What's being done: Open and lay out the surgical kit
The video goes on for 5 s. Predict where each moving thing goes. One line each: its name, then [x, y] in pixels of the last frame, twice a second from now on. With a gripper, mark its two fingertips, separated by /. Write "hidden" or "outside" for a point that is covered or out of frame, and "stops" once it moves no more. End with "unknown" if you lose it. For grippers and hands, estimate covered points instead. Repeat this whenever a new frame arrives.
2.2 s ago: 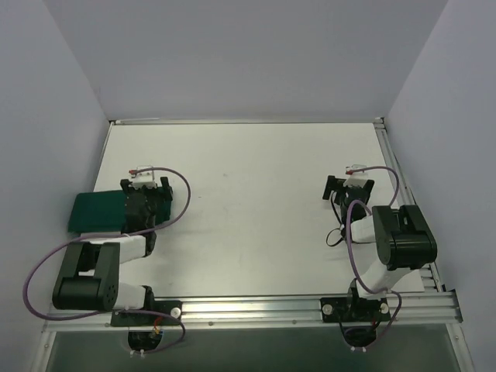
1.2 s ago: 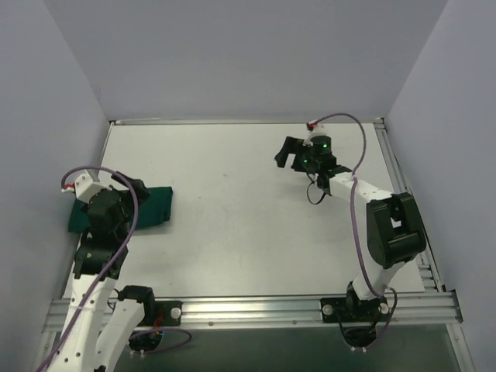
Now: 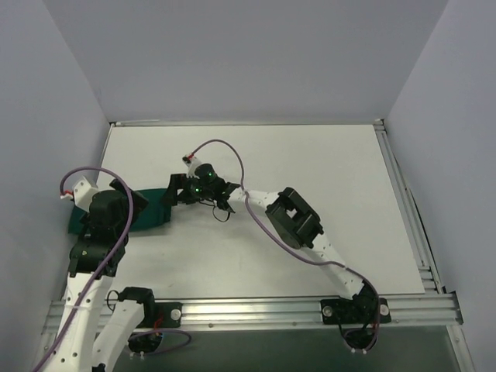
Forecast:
dark green surgical wrap: [120, 211] [119, 210] [135, 207] [156, 203] [167, 199] [167, 199] [167, 199] [167, 199] [168, 198] [170, 194] [174, 187]
robot's left gripper: [119, 214]/[138, 193] [117, 218]/[136, 196] [114, 218]/[133, 196] [115, 218]/[134, 197] [123, 218]/[141, 197] [128, 224]/[145, 202] [127, 221]/[143, 199] [126, 221]/[143, 199] [125, 220]/[142, 198] [126, 205]/[145, 187] [132, 198]/[151, 182]
robot's right gripper: [159, 201]/[174, 198] [156, 204]/[166, 202] [168, 201]/[170, 201] [200, 195]/[202, 195] [203, 193]/[215, 194] [201, 190]/[219, 188] [194, 215]/[210, 212] [197, 212]/[207, 211] [203, 208]/[204, 208] [203, 156]/[203, 156] [204, 152]/[204, 152]

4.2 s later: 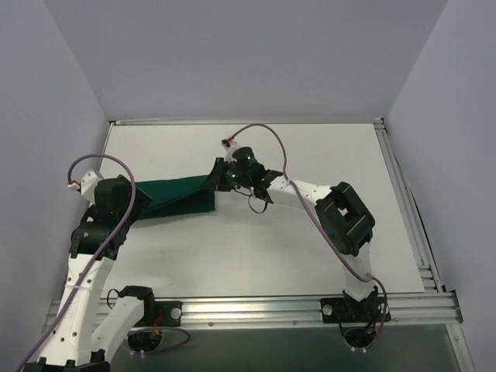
dark green surgical wrap: [168, 198] [172, 191] [176, 184] [178, 180] [178, 180] [178, 180] [178, 180] [178, 180] [178, 180] [178, 185] [179, 196]
robot's left gripper: [125, 215]/[144, 195] [129, 200]/[149, 184] [133, 196]/[152, 180] [134, 196]/[154, 180] [132, 198]/[152, 182] [132, 203]/[152, 186] [132, 203]/[152, 186] [133, 203]/[152, 186] [133, 203]/[152, 186] [129, 200]/[149, 183] [120, 200]/[140, 182]
robot's right gripper: [202, 185]/[202, 185] [200, 156]/[200, 156] [213, 145]/[214, 145] [212, 142]/[222, 147] [206, 175]/[216, 175] [209, 197]/[221, 196] [212, 198]/[222, 197] [211, 199]/[219, 199] [209, 194]/[210, 194] [192, 204]/[193, 204] [174, 240]/[175, 240]

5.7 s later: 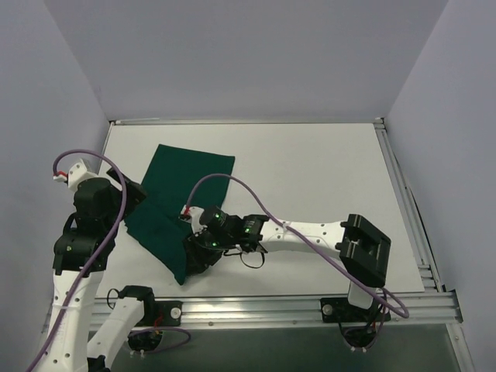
robot's left gripper: [118, 203]/[138, 185] [127, 197]/[143, 186] [136, 190]/[152, 180] [138, 189]/[155, 178] [144, 179]/[161, 168] [138, 171]/[156, 161] [135, 178]/[154, 166] [143, 169]/[161, 158] stops
robot's right gripper: [187, 271]/[194, 265] [211, 174]/[211, 174] [215, 186]/[215, 186] [211, 182]/[211, 182] [213, 163]/[213, 163] [210, 164]/[221, 163] [187, 233]/[204, 223] [192, 262]/[212, 256] [193, 261]/[212, 259] [197, 269]/[213, 269] [192, 263]/[206, 264]

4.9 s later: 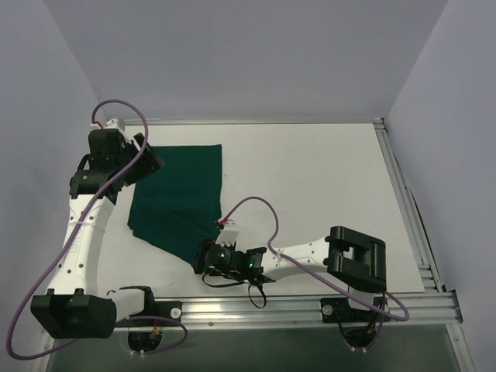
dark green surgical wrap: [178, 202] [178, 205] [176, 211] [172, 221] [171, 224] [171, 224] [171, 224] [171, 224] [172, 223] [173, 220] [174, 213]
robot's left gripper: [144, 172]/[163, 161] [144, 172]/[163, 161] [144, 175]/[163, 165] [144, 178]/[163, 168] [145, 177]/[164, 167] [154, 182]/[161, 178] [162, 189]/[162, 189] [159, 223]/[159, 223] [164, 242]/[164, 242] [164, 238]/[164, 238] [165, 229]/[165, 229]
robot's right gripper: [193, 263]/[208, 264] [196, 268]/[198, 268] [204, 279]/[206, 278] [206, 297]/[208, 295] [207, 279]/[224, 269] [220, 202]/[225, 200] [210, 218]/[210, 218] [204, 237]/[204, 237] [205, 238]/[205, 238] [203, 232]/[203, 232] [203, 219]/[203, 219]

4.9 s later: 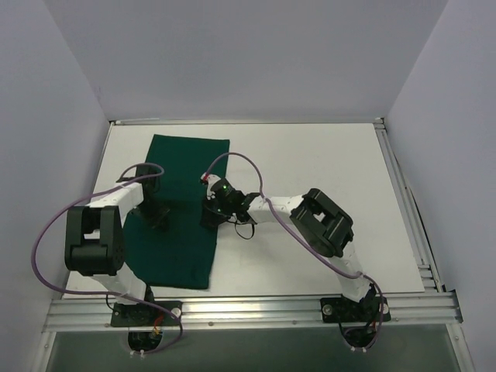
dark green surgical wrap: [174, 213] [174, 211] [175, 210] [175, 208] [175, 208] [175, 208] [175, 208] [175, 208] [176, 207] [179, 204] [185, 202]
robot's left gripper: [165, 229]/[165, 229] [165, 229]/[165, 229] [160, 215]/[166, 209] [143, 194]/[159, 185] [138, 179]/[151, 172] [138, 185]/[150, 178] [142, 187]/[153, 180] [146, 184]/[152, 180] [154, 175]/[154, 175] [204, 158]/[204, 158] [255, 162]/[255, 162]
robot's right gripper: [203, 223]/[203, 223] [202, 211]/[202, 211] [200, 206]/[200, 206] [204, 204]/[211, 201] [227, 186]/[241, 181] [250, 192]/[263, 188] [251, 194]/[264, 190] [252, 194]/[264, 191] [252, 195]/[264, 192] [262, 188]/[275, 186] [284, 178]/[297, 179]

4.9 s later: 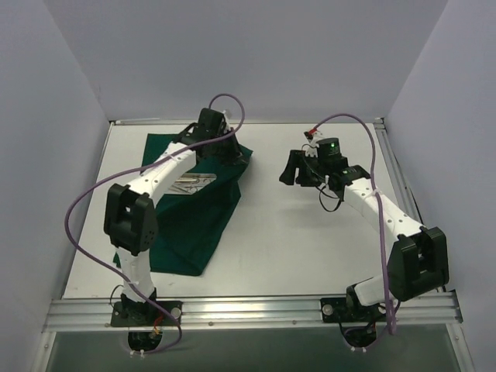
dark green surgical wrap: [183, 202] [197, 201] [198, 201] [198, 201] [198, 201] [201, 201] [212, 203] [219, 205] stops
robot's left gripper: [248, 161]/[248, 161] [277, 169]/[285, 165] [190, 131]/[199, 126] [158, 146]/[158, 146] [153, 159]/[153, 159] [151, 169]/[151, 169] [148, 169]/[148, 169] [147, 164]/[147, 164] [149, 163]/[149, 163] [146, 202]/[146, 202] [145, 223]/[145, 223]
robot's right gripper: [281, 179]/[294, 179] [294, 175]/[307, 177] [280, 176]/[296, 178] [269, 172]/[270, 172] [268, 173]/[268, 173] [272, 166]/[272, 167] [281, 148]/[282, 148] [286, 151]/[287, 151] [287, 185]/[289, 185] [286, 201]/[287, 201] [281, 212]/[282, 212]

